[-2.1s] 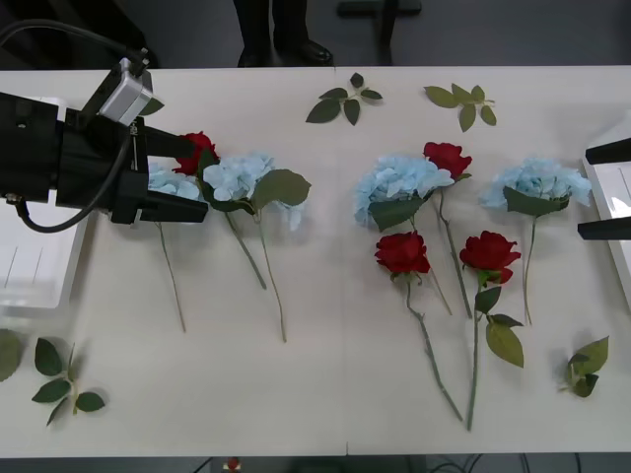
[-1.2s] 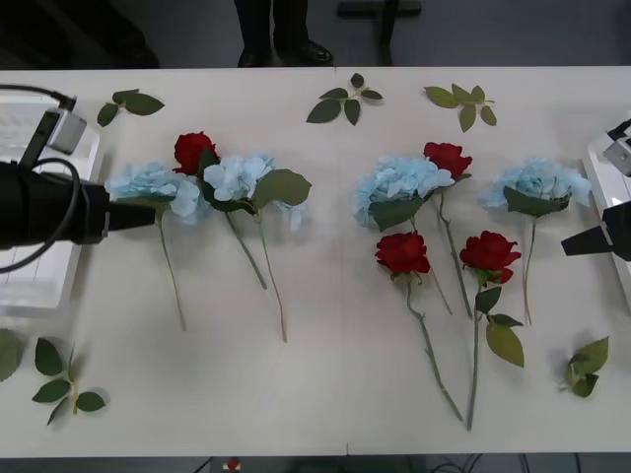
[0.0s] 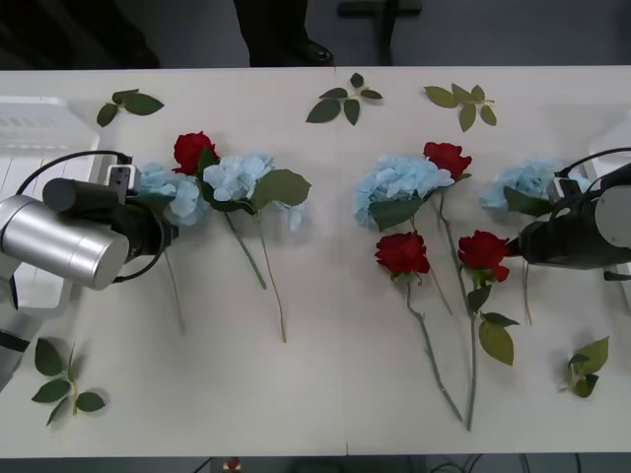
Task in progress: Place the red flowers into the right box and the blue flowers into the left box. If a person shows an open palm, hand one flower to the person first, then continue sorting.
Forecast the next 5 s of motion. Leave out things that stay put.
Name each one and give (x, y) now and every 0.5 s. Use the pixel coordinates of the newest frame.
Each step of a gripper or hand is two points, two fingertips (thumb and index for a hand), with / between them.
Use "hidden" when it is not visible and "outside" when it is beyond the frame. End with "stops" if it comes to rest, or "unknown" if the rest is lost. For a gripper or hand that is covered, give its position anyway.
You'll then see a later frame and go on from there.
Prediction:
blue hydrangea: (160, 229) (174, 226) (152, 225) (2, 133) hidden hidden (8, 177) (10, 181) stops
blue hydrangea: (534, 223) (532, 223) (531, 225) (527, 226) (545, 191) (461, 126) (401, 94) (348, 77) (363, 60) (391, 45) (377, 54)
human hand: outside outside outside outside outside outside outside outside outside (367, 146)/(337, 185) (363, 123)/(399, 150)
robot's left gripper: (174, 231)/(122, 231) (199, 219)/(164, 215) (162, 222)/(161, 222) outside outside outside outside (142, 124)/(107, 115) (257, 218)/(242, 178) (260, 224)/(246, 185) (260, 225)/(246, 185)
robot's right gripper: (510, 252)/(561, 256) (503, 248)/(553, 254) (507, 251)/(545, 255) (528, 253)/(529, 253) (553, 221)/(553, 220) (455, 182)/(456, 182) (389, 158)/(389, 158) (318, 131)/(318, 131) (327, 121)/(327, 121) (381, 73)/(381, 72) (377, 64)/(377, 64)

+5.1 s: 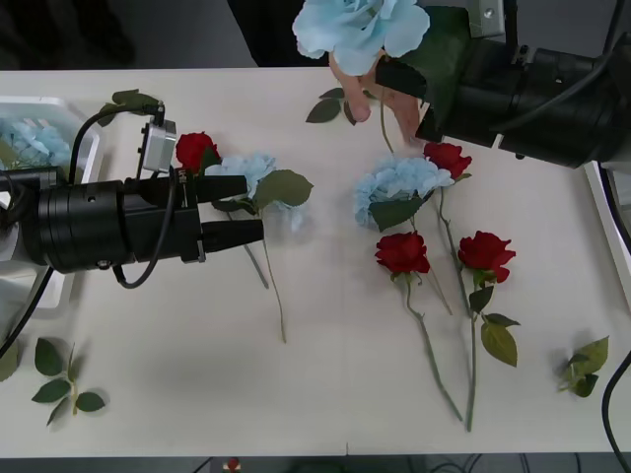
blue hydrangea: (375, 56) (396, 41) hidden hidden hidden hidden hidden hidden hidden hidden hidden
red rose: (219, 196) (219, 196) (219, 196) (219, 196) (219, 196) (219, 196) (219, 196) (219, 196) (217, 197) (216, 198) (187, 191)
red rose: (484, 314) (484, 314) (484, 314) (484, 314) (484, 314) (484, 314) (484, 314) (484, 314) (484, 314) (484, 314) (499, 304)
human hand: (362, 118)/(411, 143) (374, 128)/(382, 162) outside outside outside outside outside outside outside outside outside
robot's left gripper: (260, 226)/(247, 186) (256, 221)/(242, 181) (256, 220)/(242, 181) (255, 220)/(242, 180) (229, 206)/(198, 189) (177, 200)/(131, 220) (186, 164)/(139, 188) (218, 178)/(170, 195) (230, 179)/(185, 195) (217, 179)/(194, 187) (199, 181)/(198, 181)
robot's right gripper: (377, 64)/(377, 64) (372, 66)/(382, 51) (364, 80)/(395, 30) (438, 151)/(458, 121) (488, 228)/(540, 231) (488, 287)/(549, 293) (468, 302)/(525, 307) (458, 309)/(513, 309) (463, 307)/(518, 308) (458, 318)/(512, 317) (479, 323)/(491, 323)

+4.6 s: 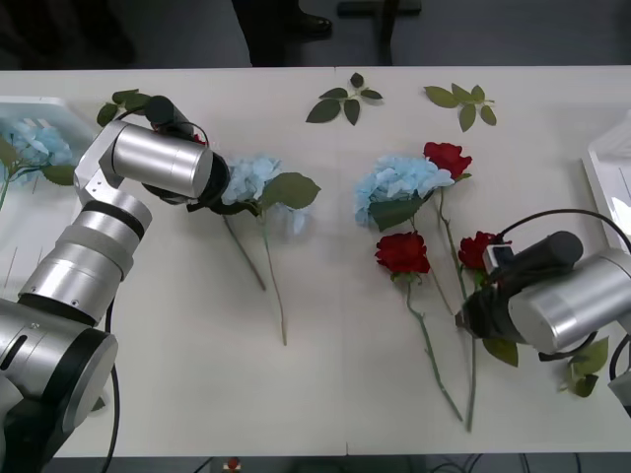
red rose: (216, 198) (179, 189) (166, 177) (250, 149) (333, 122) (383, 105) stops
red rose: (484, 314) (503, 302) (518, 292) hidden hidden hidden (625, 179) (624, 183) hidden hidden hidden
human hand: outside outside outside outside outside outside outside outside (380, 118)/(357, 162) (382, 142)/(350, 184) (381, 152)/(346, 192)
robot's left gripper: (212, 180)/(198, 185) (188, 181)/(187, 181) (174, 125)/(174, 125) (273, 57)/(273, 57) (376, 70)/(376, 71) (390, 65)/(390, 65) stops
robot's right gripper: (462, 320)/(511, 319) (485, 322)/(488, 322) (533, 287)/(535, 287) outside outside outside outside (612, 176)/outside (504, 190)/(520, 174) (419, 202)/(433, 189) (395, 212)/(405, 202)

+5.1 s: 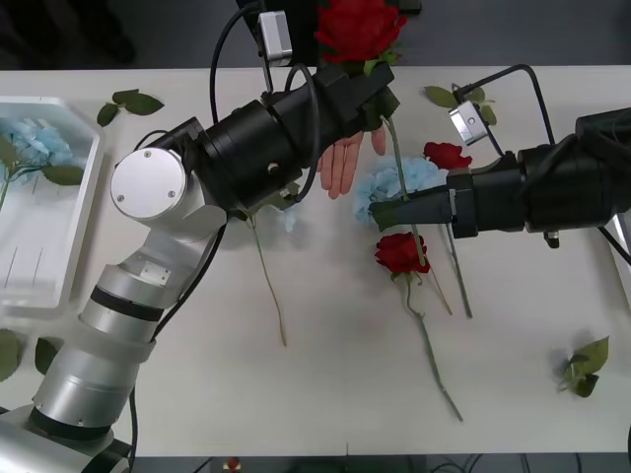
red rose: (381, 107) (381, 108) (392, 102) (410, 71) (440, 34) (454, 25) hidden hidden hidden hidden hidden
blue hydrangea: (253, 229) (253, 229) (253, 229) (253, 229) (253, 229) (253, 229) (253, 229) (253, 229) (200, 201) (133, 167) hidden
human hand: (381, 153)/(345, 192) (379, 154)/(343, 194) (381, 155)/(345, 193) (380, 154)/(345, 191) (381, 45)/(435, 54) (452, 16)/(461, 52) outside outside outside outside outside
robot's left gripper: (387, 66)/(387, 66) (387, 66)/(387, 66) (394, 60)/(379, 69) (369, 99)/(341, 107) (226, 170)/(208, 171) (185, 196)/(137, 200) (263, 215)/(209, 225) (274, 243)/(225, 245) (260, 235)/(250, 236) (189, 208)/(188, 208) outside
robot's right gripper: (392, 211)/(400, 203) (384, 213)/(384, 212) (388, 205)/(388, 205) (392, 168)/(392, 168) (410, 101)/(410, 100) (421, 78)/(422, 77) (411, 85)/(434, 60) (411, 108)/(442, 63) (483, 165)/(517, 152) (480, 196)/(533, 205) (460, 211)/(512, 214)

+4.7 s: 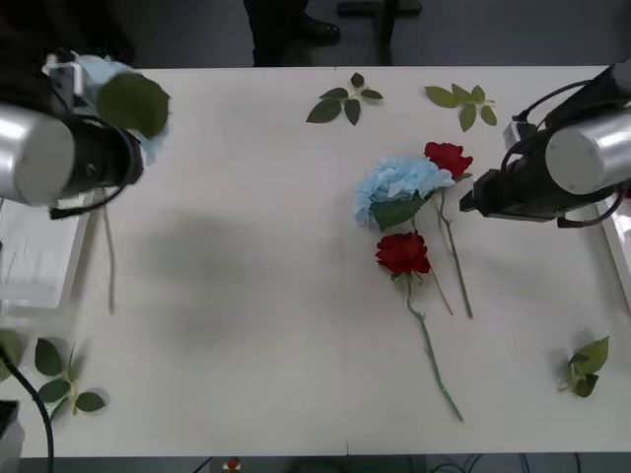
blue hydrangea: (107, 153) hidden hidden hidden (6, 211) stops
red rose: (447, 210) (447, 210) (447, 210) (450, 210) (489, 195) (574, 158) hidden hidden hidden hidden hidden
robot's left gripper: (116, 167)/(116, 167) outside outside outside outside outside (144, 201)/(115, 186) (218, 212)/(205, 178) (228, 215)/(215, 172) (229, 213)/(217, 170) (225, 206)/(213, 164)
robot's right gripper: (466, 205)/(520, 210) (451, 218)/(501, 220) (436, 225)/(486, 224) (444, 231)/(474, 230) (462, 229)/(462, 229) (573, 178)/(574, 178) outside outside outside (595, 200)/outside (456, 229)/(504, 215)

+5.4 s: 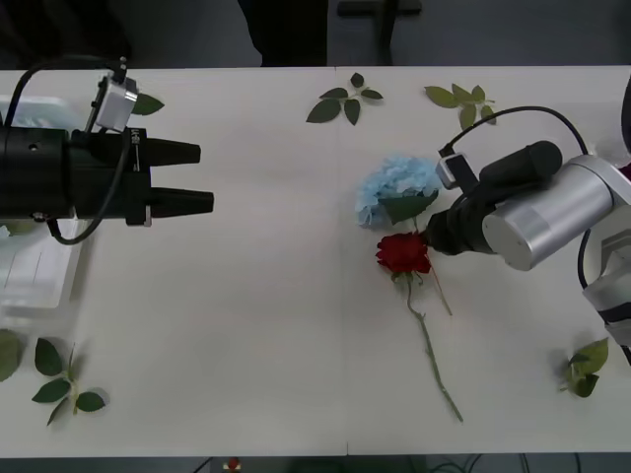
blue hydrangea: (408, 214) (408, 214) (412, 214) (417, 209) (427, 183) (403, 109) (365, 67) (338, 66) (331, 69) stops
robot's left gripper: (209, 197)/(198, 154) (205, 192)/(187, 147) (211, 192)/(182, 149) (219, 192)/(193, 166) (187, 218)/(175, 168) (188, 228)/(180, 177) (198, 224)/(189, 173) (270, 214)/(257, 174) (359, 211)/(342, 173) (357, 187)/(354, 182) (351, 187)/(351, 186)
robot's right gripper: (424, 236)/(472, 219) (418, 239)/(465, 223) (420, 250)/(464, 233) (437, 246)/(444, 243) (442, 236)/(442, 236) (422, 161)/(423, 161) (360, 121)/(360, 121) (330, 122)/(330, 122) (324, 129)/(324, 129) stops

